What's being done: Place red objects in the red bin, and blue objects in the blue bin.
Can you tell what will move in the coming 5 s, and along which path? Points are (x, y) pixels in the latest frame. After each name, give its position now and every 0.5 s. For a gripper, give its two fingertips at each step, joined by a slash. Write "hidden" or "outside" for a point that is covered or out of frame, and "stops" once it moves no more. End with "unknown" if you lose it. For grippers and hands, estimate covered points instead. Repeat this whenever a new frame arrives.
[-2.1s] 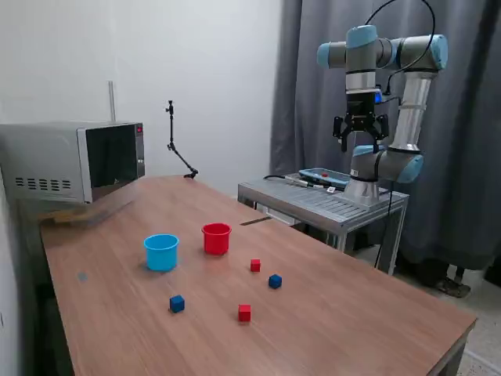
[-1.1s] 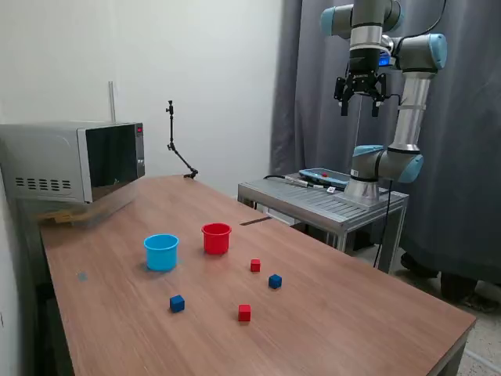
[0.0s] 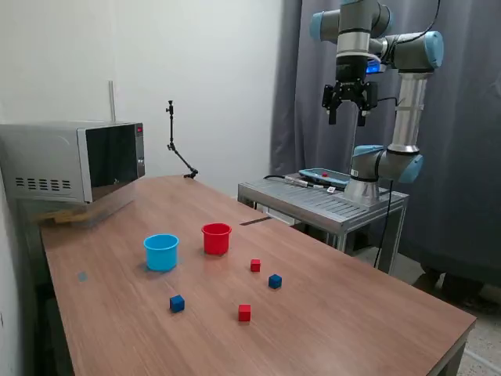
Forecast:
gripper: (332, 124)/(361, 125) (312, 137)/(341, 140) (282, 162)/(306, 168) (251, 191)/(271, 199) (227, 210)/(245, 221) (204, 227)/(220, 240) (191, 247)/(208, 262) (187, 266)/(206, 281) (186, 280)/(206, 293) (185, 283)/(204, 296) (177, 278)/(196, 293)

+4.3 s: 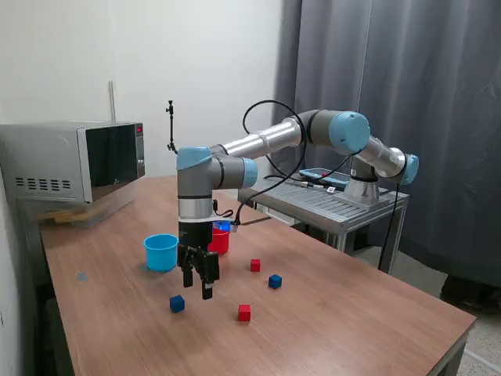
gripper: (188, 285)/(207, 298) (180, 280)/(199, 294) (172, 276)/(191, 291) (165, 272)/(184, 289) (162, 275)/(181, 292) (164, 278)/(184, 294) (166, 283)/(186, 300) (168, 287)/(189, 303) (171, 291)/(193, 308) stops

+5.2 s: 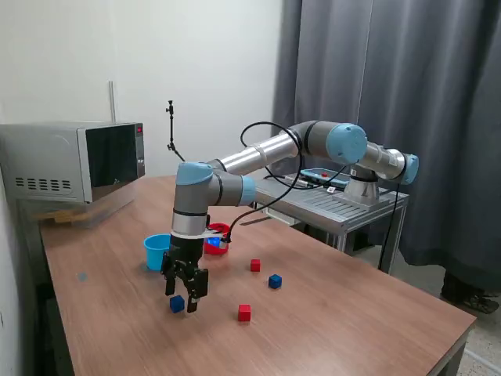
blue cube: (177, 304) (177, 304) (177, 304) (177, 304) (177, 304) (177, 304) (175, 302) (170, 290) (177, 271) (183, 251) (186, 233)
gripper: (170, 294)/(191, 311) (168, 292)/(189, 310) (166, 291)/(187, 309) (164, 290)/(185, 308) (165, 293)/(184, 310) (168, 298)/(182, 310) (170, 301)/(178, 308) (166, 290)/(173, 297) (172, 271)/(179, 278) (179, 252)/(186, 259) (182, 233)/(188, 240)

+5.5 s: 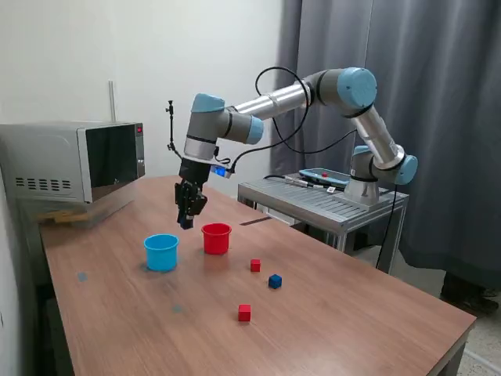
blue cube: (185, 222) (180, 216) (177, 213) (173, 215) (170, 226) (169, 228) (169, 231) hidden hidden hidden hidden
gripper: (181, 222)/(187, 228) (176, 216)/(181, 222) (174, 213)/(178, 218) (170, 215)/(175, 220) (167, 226)/(171, 231) (166, 228)/(170, 234) (165, 230)/(170, 236) (170, 219)/(178, 227) (179, 201)/(191, 209) (200, 185)/(219, 193) (242, 185)/(269, 191)

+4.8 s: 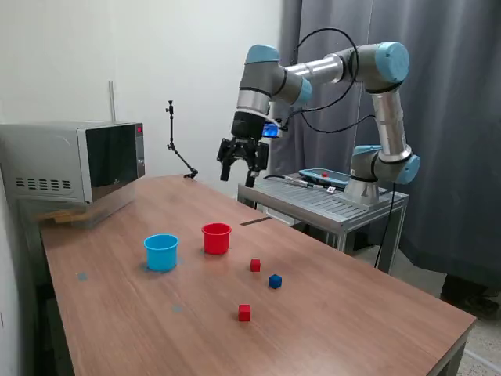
gripper: (224, 180)/(249, 186) (268, 193)/(300, 197) (291, 213)/(325, 216) (302, 222)/(335, 222) (296, 234)/(327, 236) (284, 243)/(314, 248) (270, 252)/(301, 259) (264, 257)/(293, 266) (263, 262)/(291, 271) (266, 269)/(294, 279) (266, 273)/(294, 283)

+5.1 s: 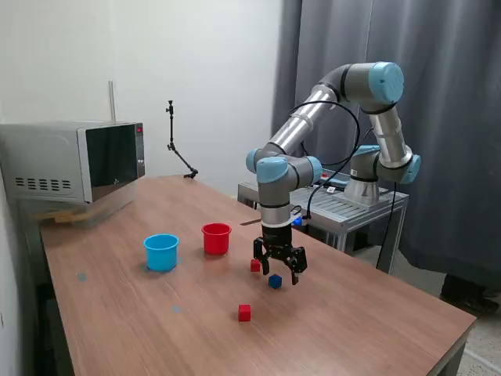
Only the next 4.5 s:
blue cube: (275, 281) (275, 281) (275, 281) (275, 281) (275, 281) (275, 281) (273, 280) (265, 272) (255, 258) (247, 248)
gripper: (266, 273)/(294, 284) (262, 273)/(290, 283) (260, 272)/(287, 282) (258, 273)/(286, 283) (257, 274)/(285, 285) (258, 275)/(284, 286) (263, 279)/(279, 286) (260, 273)/(270, 278) (249, 260)/(259, 265) (241, 249)/(250, 254)

